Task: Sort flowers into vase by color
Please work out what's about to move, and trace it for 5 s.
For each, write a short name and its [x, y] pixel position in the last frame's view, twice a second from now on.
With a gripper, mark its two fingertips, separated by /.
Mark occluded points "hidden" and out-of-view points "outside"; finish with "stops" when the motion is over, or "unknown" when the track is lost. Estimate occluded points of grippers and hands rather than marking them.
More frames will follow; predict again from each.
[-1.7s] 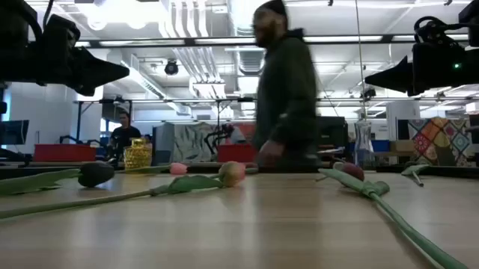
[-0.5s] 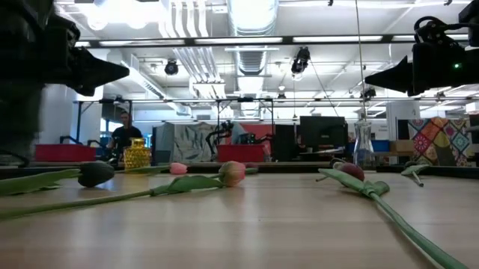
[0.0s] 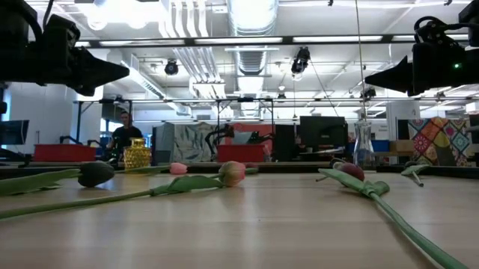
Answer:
black tulip: [414, 171] [414, 171] [414, 171] [414, 171] [414, 171] [414, 171] [414, 171] [414, 171] [411, 172] [408, 173] [391, 148]
robot's right gripper: [364, 87]/[364, 87] [364, 87]/[364, 87] [365, 88]/[365, 88] [363, 82]/[363, 82] [363, 67]/[363, 67] [366, 105]/[366, 105] [383, 125]/[386, 126] [408, 150]/[425, 150] [406, 170]/[421, 170] [402, 176]/[411, 176] [390, 165]/[391, 165]

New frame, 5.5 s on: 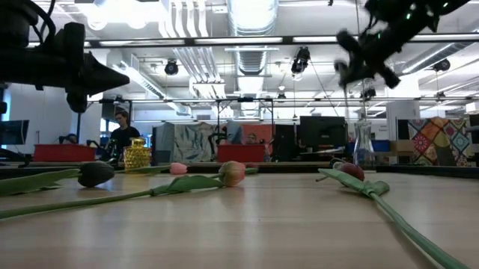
black tulip: [345, 86] [355, 56] [352, 69] [353, 84] [355, 95] [359, 98] [359, 98] [360, 95] [362, 90] [357, 94] [349, 100]
robot's left gripper: [129, 81]/[129, 81] [130, 86]/[130, 86] [131, 89]/[131, 89] [131, 90]/[131, 90] [131, 91]/[131, 91] [132, 89]/[132, 89] [121, 104]/[121, 104] [122, 108]/[122, 108] [131, 122]/[131, 122] [129, 130]/[129, 130] [128, 127]/[128, 127]
robot's right gripper: [339, 81]/[339, 81] [350, 36]/[351, 36] [345, 52]/[345, 52] [348, 76]/[349, 75] [350, 89]/[357, 88] [352, 89]/[363, 89] [351, 77]/[361, 78] [350, 71]/[360, 73] [357, 56]/[361, 57] [349, 72]/[353, 72] [344, 80]/[359, 79]

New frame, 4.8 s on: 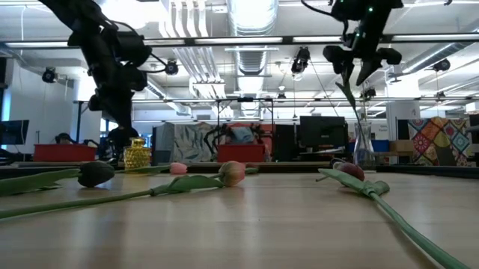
robot's left gripper: [128, 127]/[128, 127] [128, 127]/[128, 127] [135, 132]/[135, 132] [153, 148]/[156, 148] [159, 163]/[164, 164] [162, 166]/[165, 167] [165, 161]/[165, 161] [168, 156]/[170, 157] [167, 162]/[168, 164] [162, 170]/[164, 172] [169, 160]/[169, 160]
robot's right gripper: [346, 86]/[357, 86] [341, 59]/[355, 60] [331, 26]/[331, 26] [322, 13]/[325, 15] [322, 13]/[324, 16] [320, 12]/[322, 14] stops

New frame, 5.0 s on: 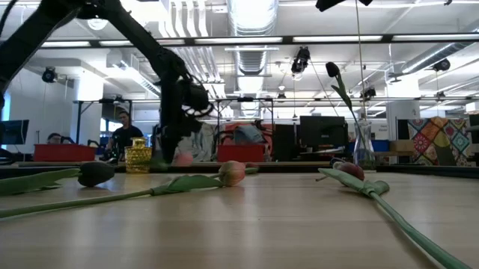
pink tulip: [159, 162] [174, 99] [156, 66] [155, 76] [151, 84] [146, 90] [141, 96] [144, 96] [148, 95] [156, 97] [160, 98]
robot's left gripper: [169, 160]/[169, 160] [186, 86]/[186, 86] [161, 38]/[161, 38] [160, 52]/[160, 52] [148, 47]/[148, 47] [147, 55]/[147, 55] [145, 72]/[146, 72] [140, 75]/[146, 74] [132, 68]/[142, 68] [131, 63]/[139, 62] [136, 36]/[138, 32]
robot's right gripper: [318, 11]/[320, 13] [313, 6]/[315, 9] [311, 4]/[313, 6] [311, 4]/[313, 6] [311, 4]/[313, 6] [311, 4]/[313, 6] [310, 3]/[312, 5] [306, 2]/[308, 4] [297, 7]/[301, 11] [297, 4]/[303, 11] [297, 3]/[298, 5]

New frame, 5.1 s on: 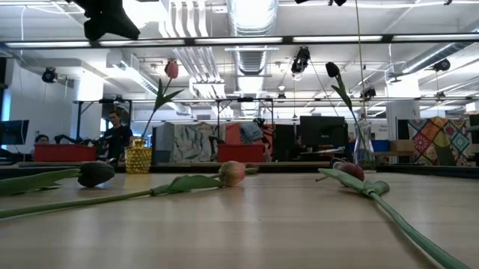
dark purple tulip: [235, 172] [235, 172] [235, 172] [235, 172] [235, 172] [237, 172] [239, 172] [253, 71] hidden hidden hidden
robot's left gripper: [137, 39]/[138, 36] [137, 68]/[137, 65] [148, 103]/[150, 100] [208, 123]/[211, 121] [224, 152]/[235, 149] [223, 170]/[233, 169] [225, 168]/[226, 168] [253, 68]/[253, 68] [248, 3]/[248, 3] outside [249, 6]/[249, 0]
robot's right gripper: [296, 3]/[297, 4] [296, 8]/[296, 8] [309, 44]/[309, 44] [322, 56]/[322, 56] [324, 54]/[324, 54] [324, 54]/[324, 55] [323, 54]/[323, 54] [292, 17]/[294, 23] outside/[266, 3] outside outside

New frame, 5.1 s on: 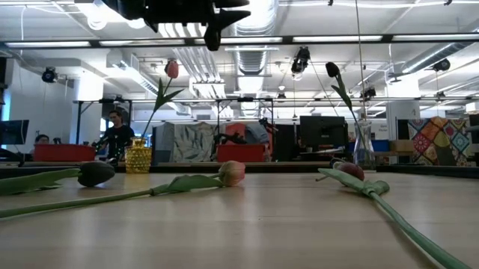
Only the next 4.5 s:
black tulip: [346, 99] [344, 98] [341, 98] [339, 97] [323, 162] [323, 172] [322, 173] stops
dark purple tulip: hidden hidden hidden [350, 64] [344, 56] [309, 72] [276, 131] [258, 173] stops
clear glass vase: [364, 147] [363, 147] [362, 148] [362, 148] [370, 162] [377, 163] [371, 163] [362, 164] [357, 164] [356, 164]
robot's left gripper: [249, 11]/[249, 3] [247, 8]/outside [237, 5]/outside outside outside outside outside outside outside outside
robot's right gripper: outside [342, 14]/[342, 14] [344, 48]/[345, 48] [345, 60]/[345, 60] [342, 48]/[343, 48] [306, 60]/[306, 60] [274, 83]/[282, 89] [316, 91]/[313, 98] [354, 122]/[342, 125] [363, 145]/[347, 148]

